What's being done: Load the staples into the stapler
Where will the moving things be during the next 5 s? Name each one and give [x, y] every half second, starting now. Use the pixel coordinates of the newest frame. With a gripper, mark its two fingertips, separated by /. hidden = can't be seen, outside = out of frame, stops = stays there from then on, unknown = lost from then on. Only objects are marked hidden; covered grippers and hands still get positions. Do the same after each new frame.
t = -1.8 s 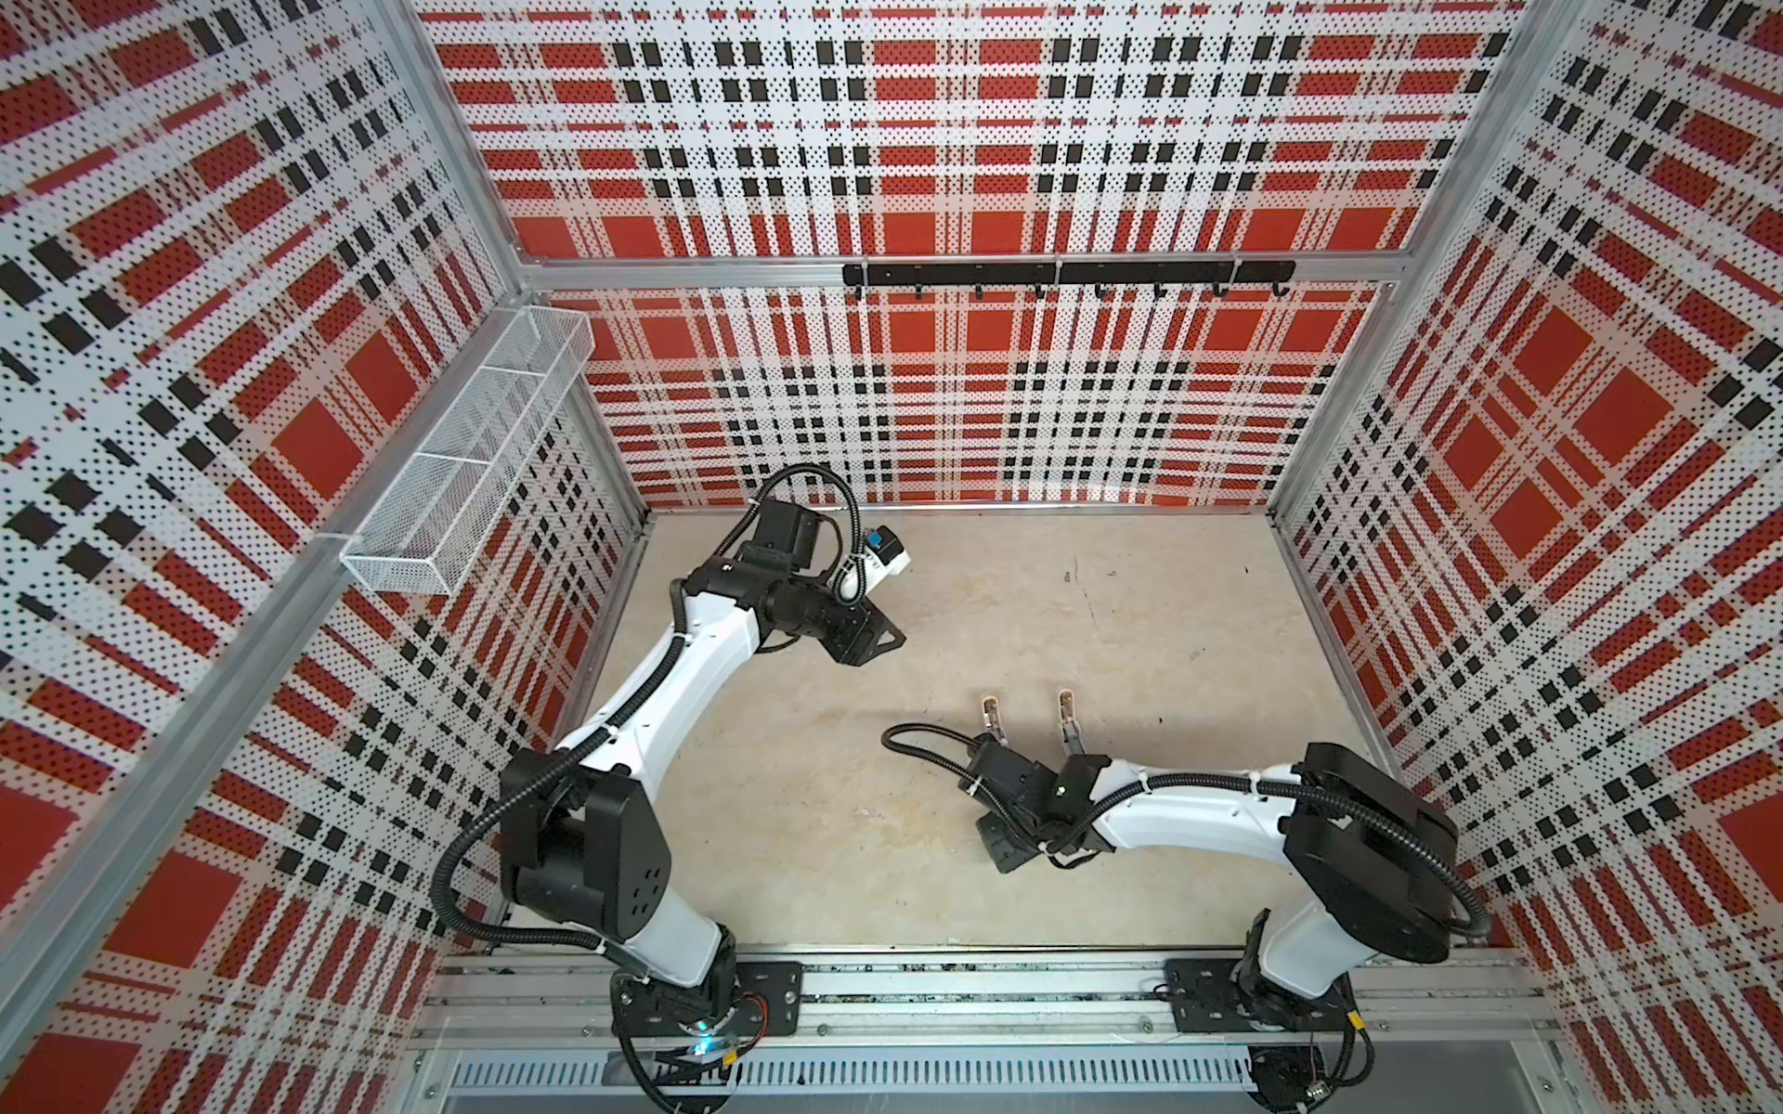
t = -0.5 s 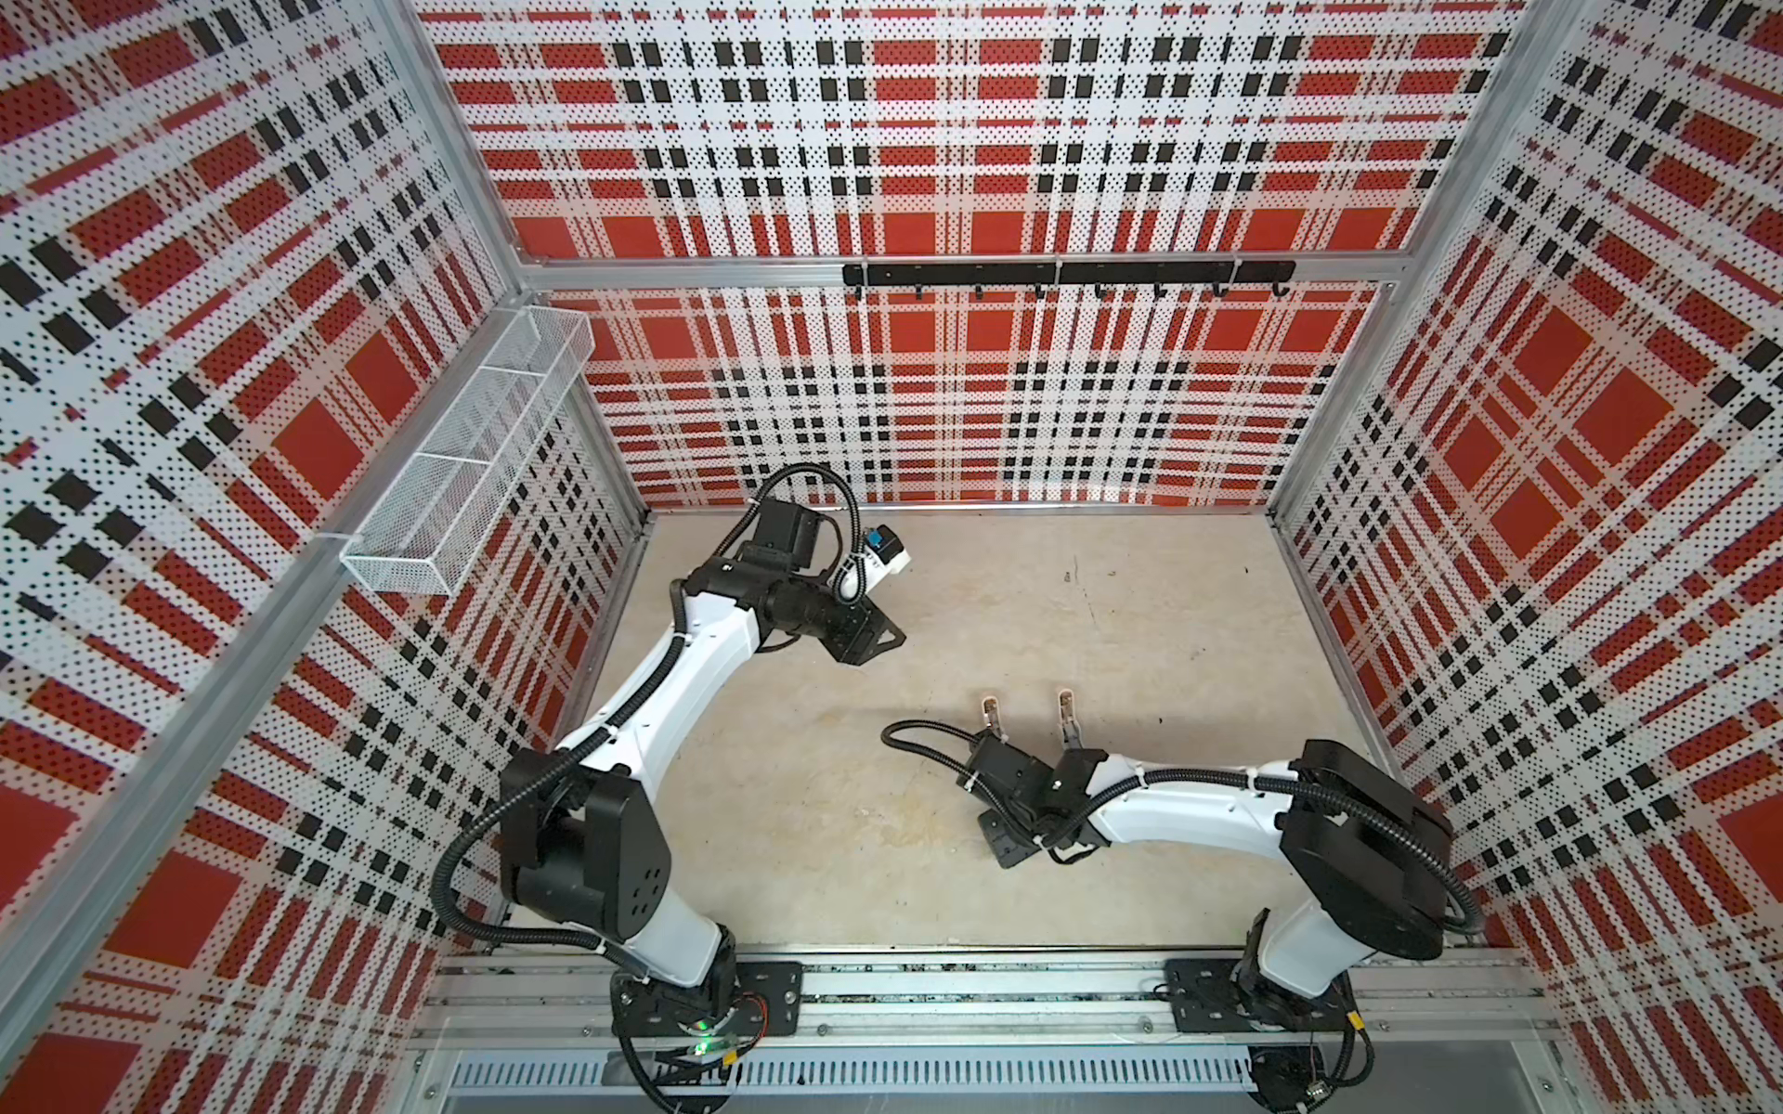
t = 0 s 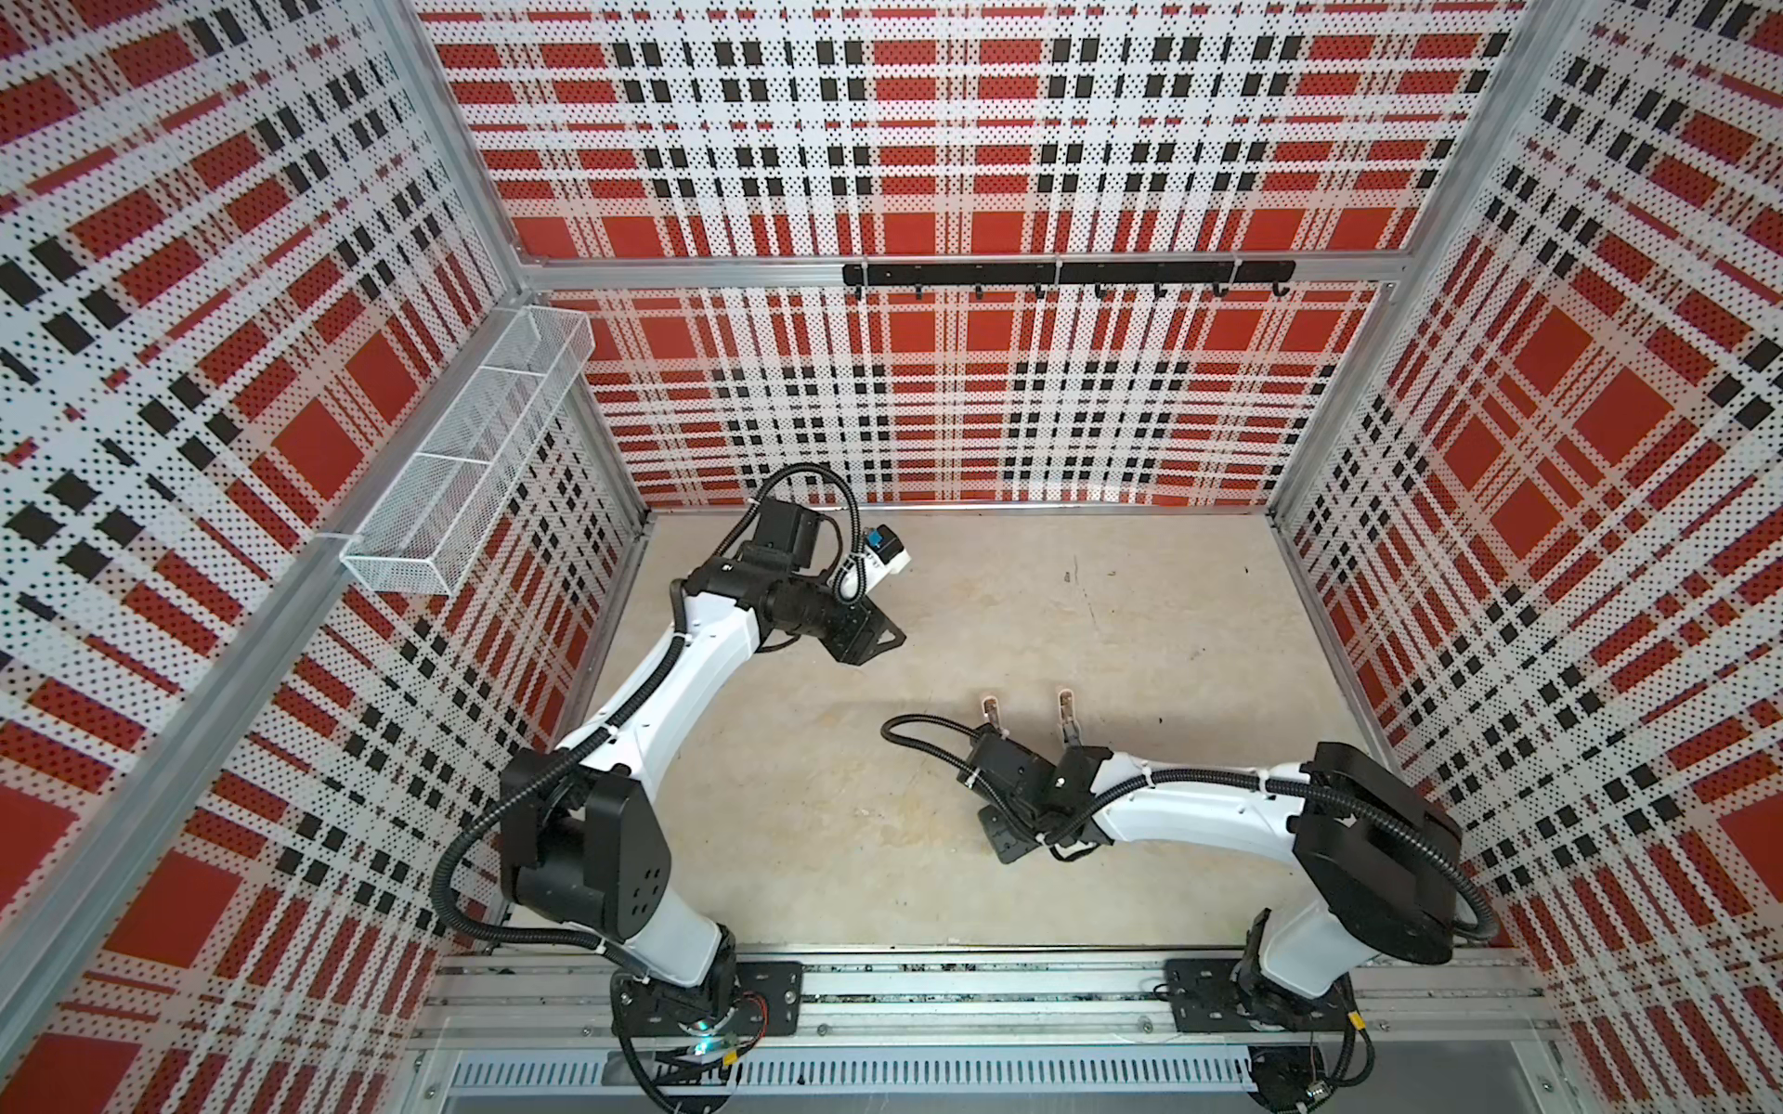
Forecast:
robot's right gripper: [1007, 825]/[1012, 821] [1005, 819]/[1011, 815] [1006, 796]/[1012, 793] [1001, 749]/[1007, 746] stops

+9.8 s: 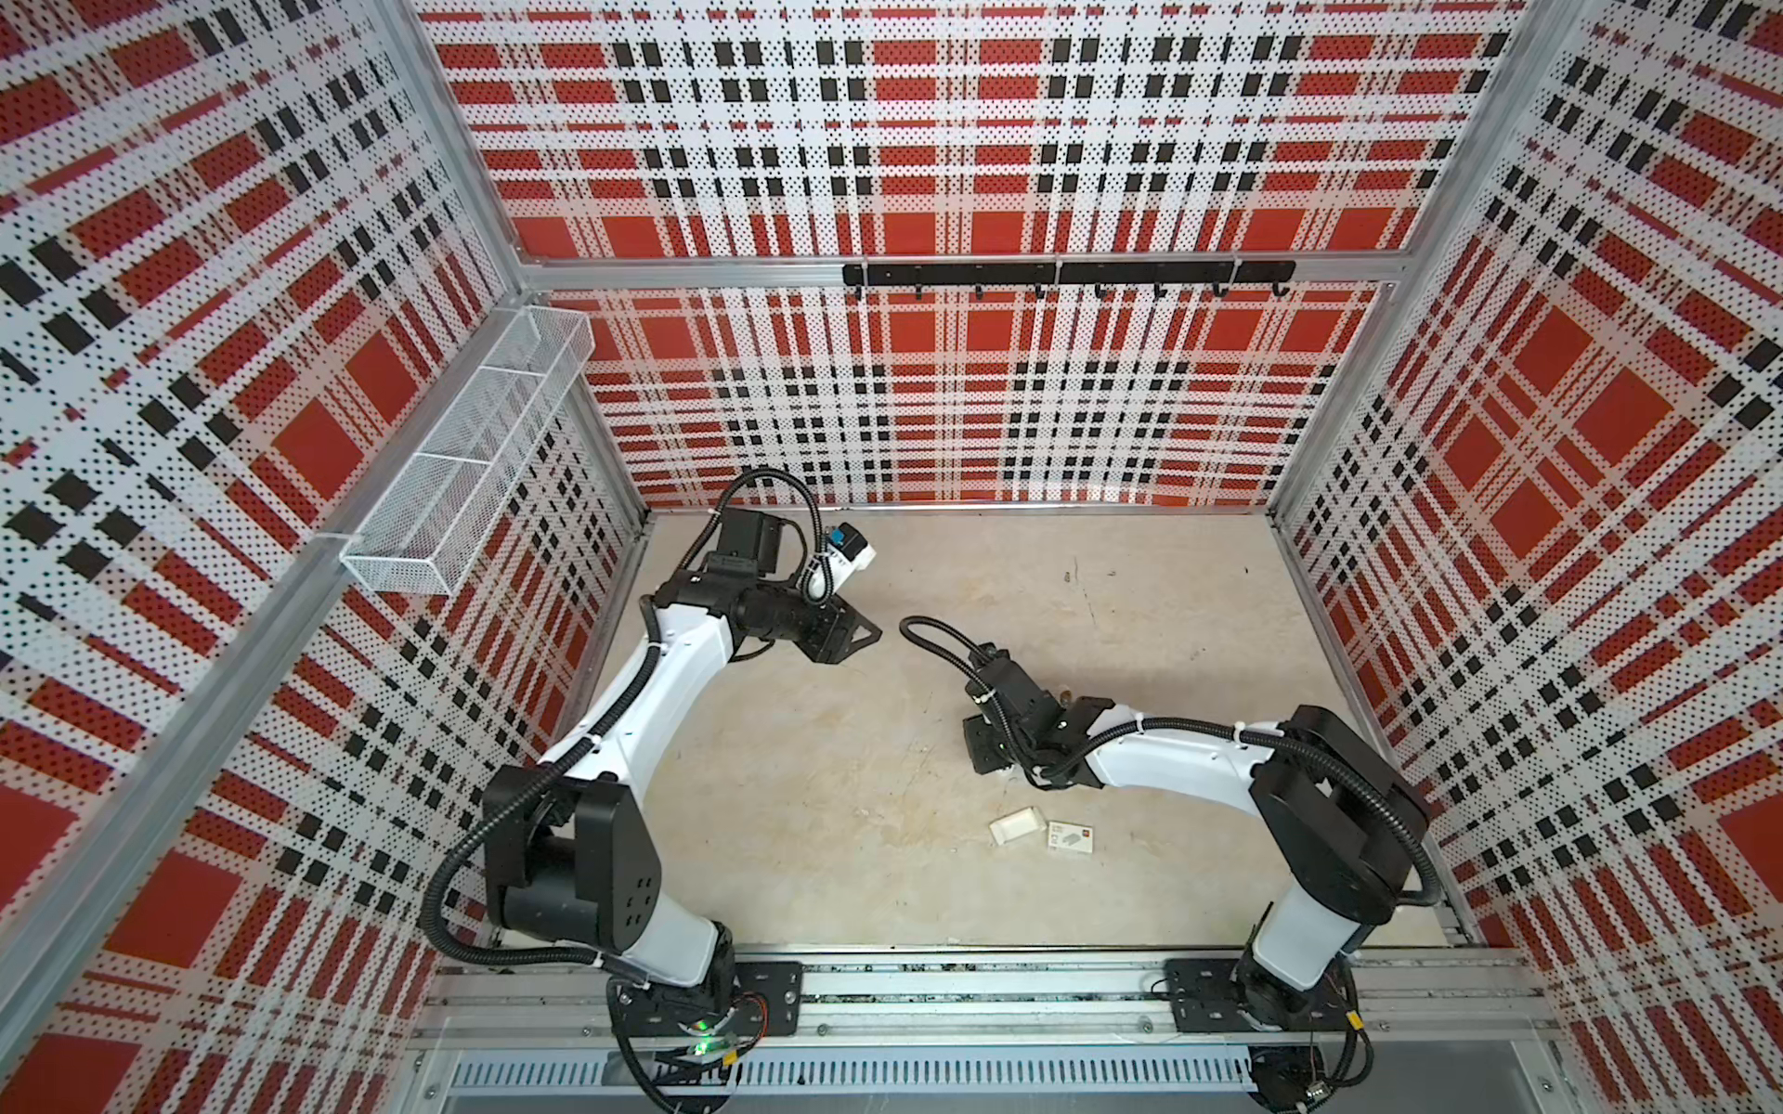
small pink stapler: [995, 735] hidden hidden hidden hidden hidden hidden hidden hidden hidden [933, 735]
robot's left gripper: [856, 614]/[878, 634] [856, 614]/[878, 634] [856, 614]/[878, 634] [856, 615]/[878, 635] [855, 616]/[878, 636] [855, 616]/[878, 636] [855, 616]/[877, 636] [851, 616]/[873, 638] [849, 618]/[871, 639] [833, 614]/[856, 634] [820, 618]/[846, 643]
robot's right gripper: [968, 735]/[994, 726] [970, 743]/[995, 735] [970, 745]/[995, 737] [969, 746]/[994, 738] [968, 747]/[995, 738] [970, 747]/[997, 737] [982, 741]/[1018, 731] [982, 751]/[1016, 739] [982, 753]/[1001, 743] [948, 750]/[964, 739] [920, 751]/[940, 733]

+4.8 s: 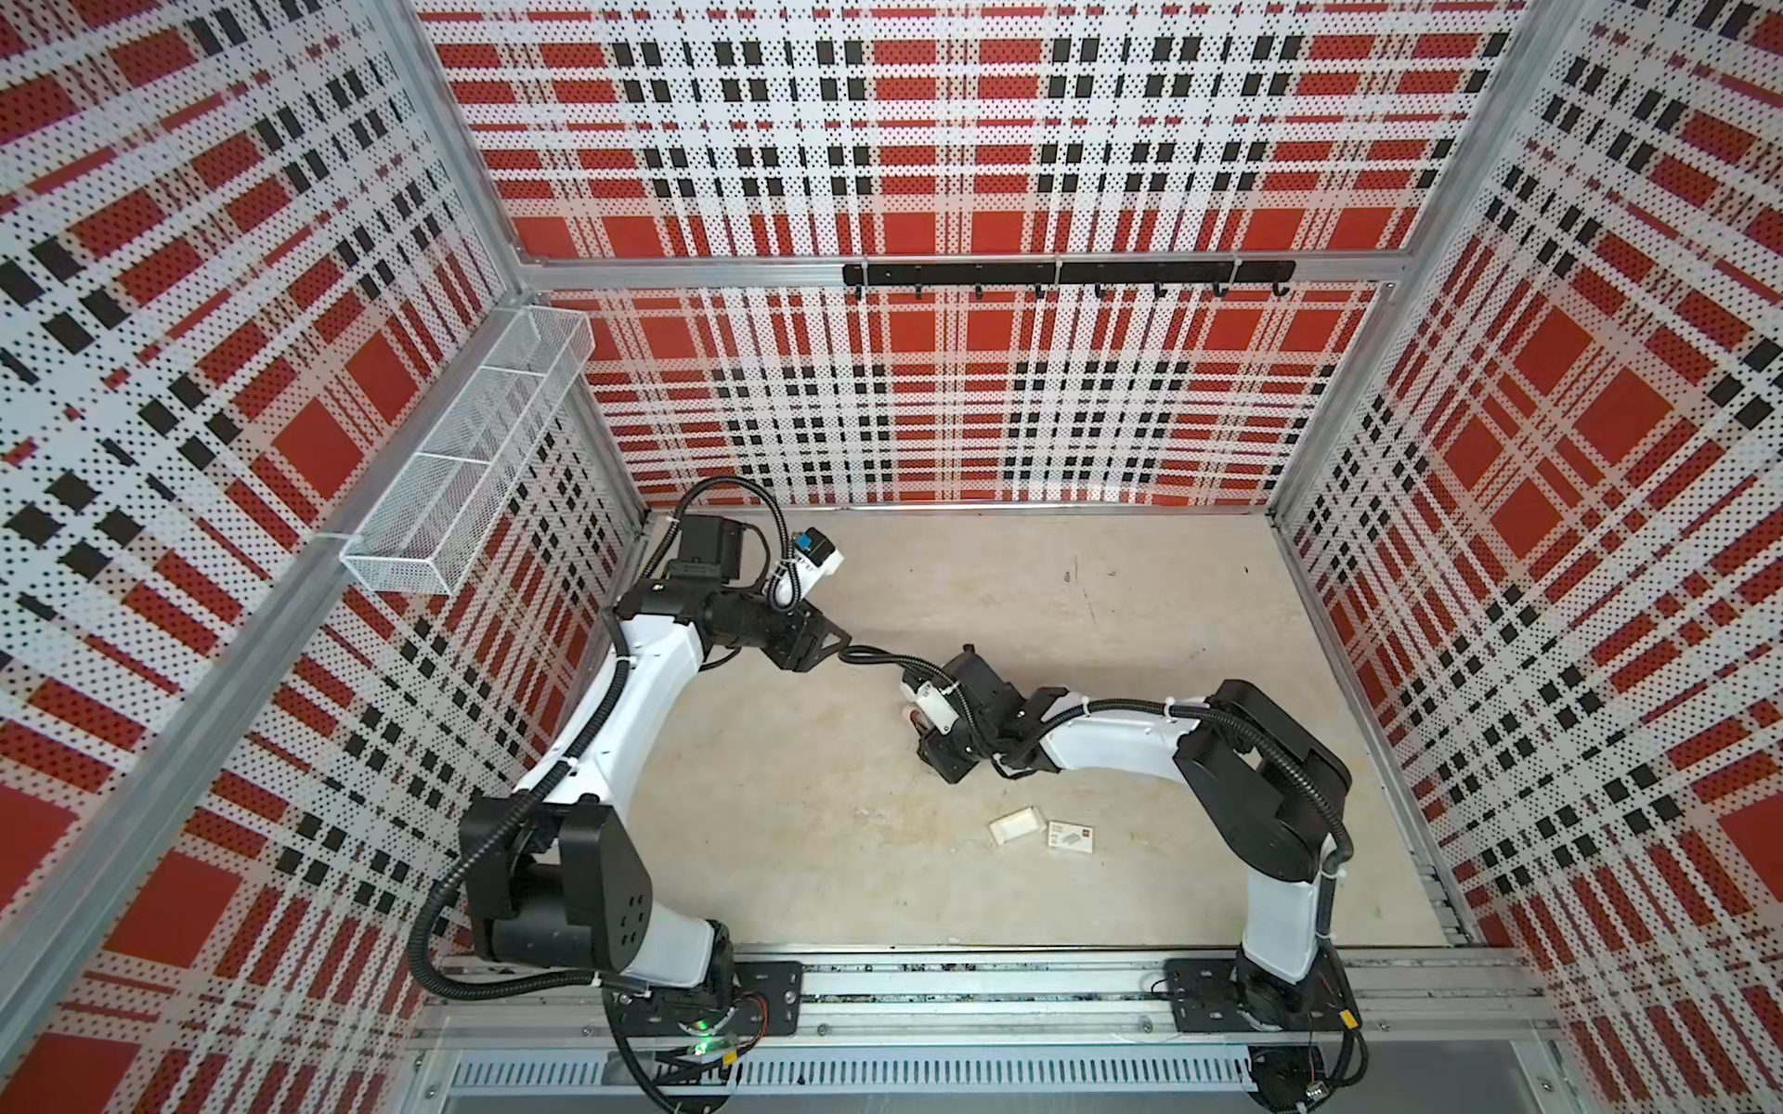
robot's left gripper: [821, 615]/[846, 639] [826, 627]/[848, 654] [884, 658]/[892, 685] [895, 668]/[901, 690] [873, 666]/[882, 689] [876, 693]/[884, 722] [857, 668]/[868, 696] [865, 663]/[876, 691] [866, 669]/[877, 697] [874, 701]/[883, 734] [896, 712]/[900, 747]
robot's right gripper: [922, 754]/[940, 738] [941, 725]/[961, 711] [979, 788]/[989, 788] [960, 785]/[966, 786] [957, 768]/[963, 768] [962, 752]/[968, 752] [957, 770]/[963, 771] [937, 776]/[943, 776] [944, 756]/[950, 757] [960, 770]/[971, 771] [970, 737]/[981, 740]

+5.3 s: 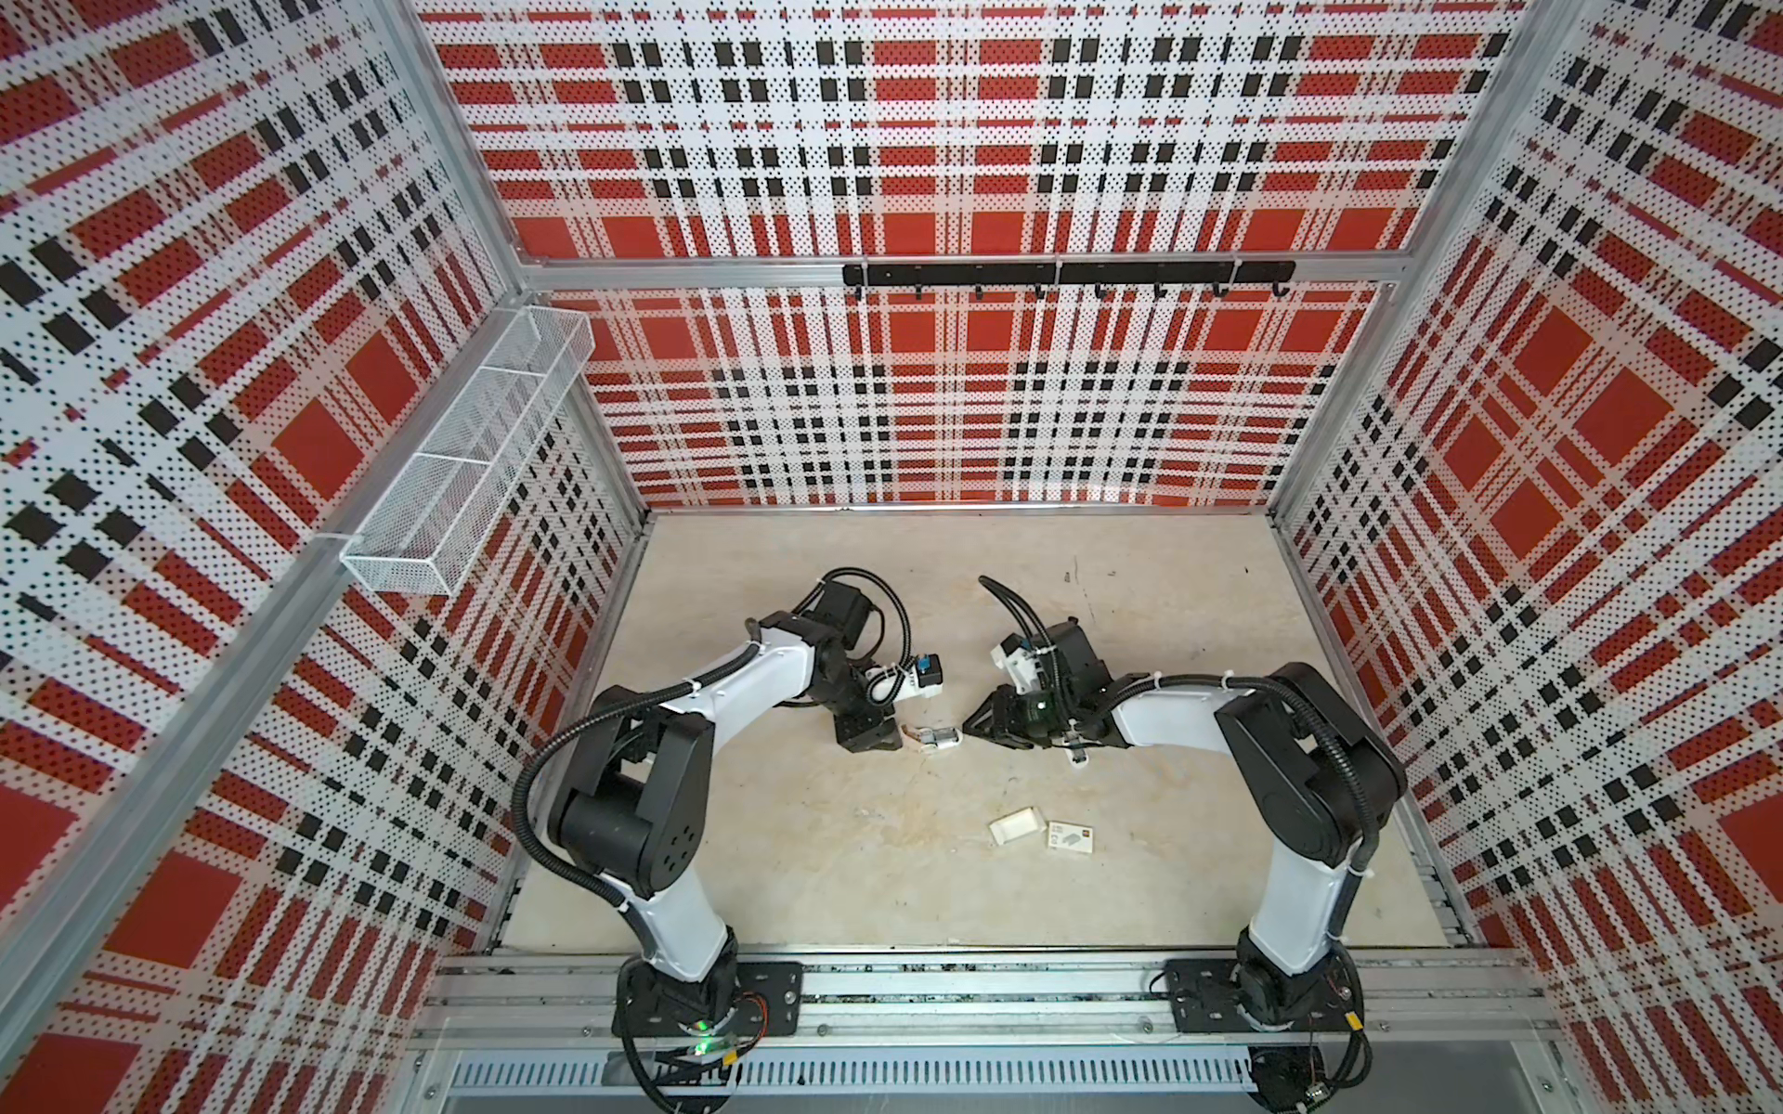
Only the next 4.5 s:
robot's left gripper: [894, 714]/[899, 746] [900, 724]/[903, 747] [902, 728]/[904, 743] [907, 731]/[908, 744] [912, 727]/[914, 740] [938, 722]/[940, 735] [955, 724]/[956, 737] stops
robot's right gripper: [964, 729]/[974, 732] [962, 732]/[970, 735] [961, 732]/[967, 734] [966, 735]/[968, 735] [966, 734]/[966, 734] [965, 733]/[965, 733] [964, 732]/[964, 732] [967, 728]/[968, 728] [985, 716]/[986, 717] [997, 683]/[998, 683]

